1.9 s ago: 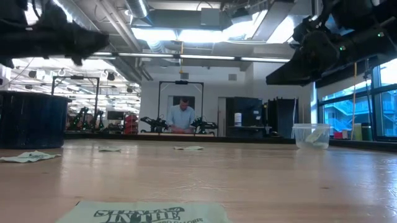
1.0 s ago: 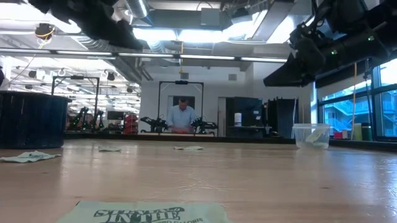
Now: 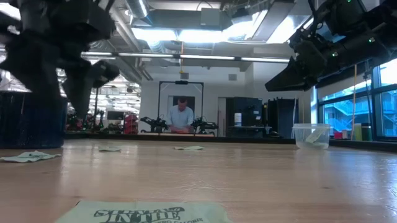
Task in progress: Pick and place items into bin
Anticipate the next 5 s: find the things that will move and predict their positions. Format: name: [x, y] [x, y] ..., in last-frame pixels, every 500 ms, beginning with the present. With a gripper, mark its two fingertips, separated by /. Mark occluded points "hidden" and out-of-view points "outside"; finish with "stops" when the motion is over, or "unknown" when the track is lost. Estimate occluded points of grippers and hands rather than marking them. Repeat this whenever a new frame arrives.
robot's left gripper: [83, 118]/[62, 115] [69, 151]/[50, 153] [63, 158]/[48, 160] [58, 159]/[50, 160] [52, 160]/[52, 160] [74, 111]/[74, 111] outside outside outside outside outside

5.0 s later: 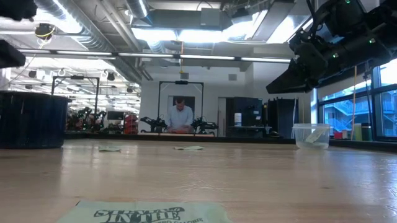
green sweetener packet: [109, 149] [109, 149] [109, 149] [109, 149] [110, 149] [110, 149] [110, 131] [109, 114] [109, 96] hidden hidden
robot's left gripper: outside [73, 23]/[65, 15] [121, 77]/[116, 74] [118, 124]/[110, 128] [108, 143]/[99, 149] [106, 148]/[99, 153] [100, 152]/[98, 153] [99, 150]/[99, 150] [107, 82]/[107, 82] outside outside
robot's right gripper: [267, 89]/[268, 92] [265, 85]/[266, 88] [264, 84]/[265, 86] [266, 88]/[267, 90] [266, 89]/[268, 90] [266, 89]/[268, 91] [267, 89]/[268, 91] [267, 90]/[268, 92] [267, 90]/[268, 92] [270, 96]/[272, 98] [270, 96]/[272, 98]

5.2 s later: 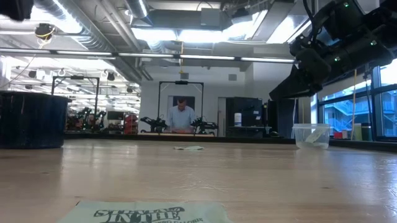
green sweetener packet: [189, 148] [189, 148] [189, 148] [189, 148] [189, 148] [189, 148] [189, 148] [189, 148] [190, 147] [190, 147] [179, 142]
robot's left gripper: outside outside outside outside [114, 69]/[112, 66] [167, 88]/[163, 89] [177, 130]/[175, 133] [179, 141]/[178, 144] [178, 155]/[177, 157] [176, 157]/[176, 158] [170, 141]/[170, 142]

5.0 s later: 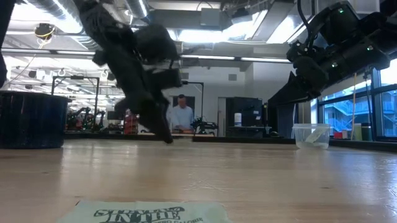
green sweetener packet: [179, 142] [158, 90] [92, 58] [27, 26] hidden hidden hidden hidden hidden hidden hidden
robot's left gripper: [170, 141]/[170, 142] [152, 90]/[152, 90] [101, 47]/[101, 47] outside outside outside outside outside [41, 54]/[35, 44] [157, 34]/[148, 18] [206, 74]/[196, 61]

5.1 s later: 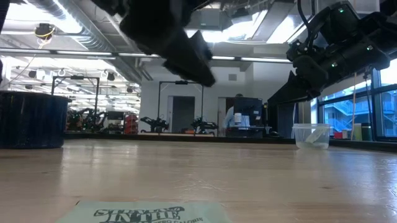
green sweetener packet: [146, 214] [146, 214] [146, 214] [146, 214] [142, 212] [138, 210] [137, 206] [137, 199] [118, 136] [91, 55] [15, 23]
robot's left gripper: [210, 83]/[198, 70] [215, 119]/[197, 111] [229, 113]/[203, 105] [231, 151]/[206, 154] outside outside outside outside [142, 162]/[142, 162] [112, 37]/[112, 37] [54, 0]/[54, 0]
robot's right gripper: [268, 103]/[270, 104] [269, 103]/[271, 106] [269, 104]/[271, 106] [269, 104]/[271, 107] [270, 105]/[272, 108] [270, 106]/[272, 108] [270, 106]/[273, 108] [270, 106]/[273, 108] [271, 107]/[273, 109] [274, 111]/[276, 113] [274, 111]/[276, 113]

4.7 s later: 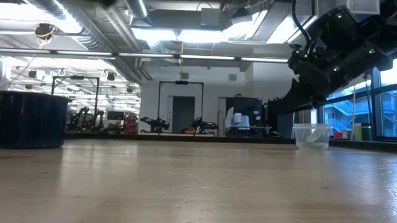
robot's left gripper: [92, 5]/[92, 5] [27, 22]/[27, 22] outside outside outside outside [21, 2]/outside [91, 11]/[91, 10] [86, 19]/[86, 18] outside [99, 11]/[99, 10]
robot's right gripper: [274, 112]/[276, 113] [274, 111]/[276, 113] [274, 112]/[276, 113] [274, 112]/[276, 114] [274, 111]/[277, 114] [274, 111]/[276, 114] [263, 94]/[265, 97] [280, 64]/[282, 68] [306, 37]/[304, 43] [315, 32]/[312, 38] [315, 40]/[315, 46]

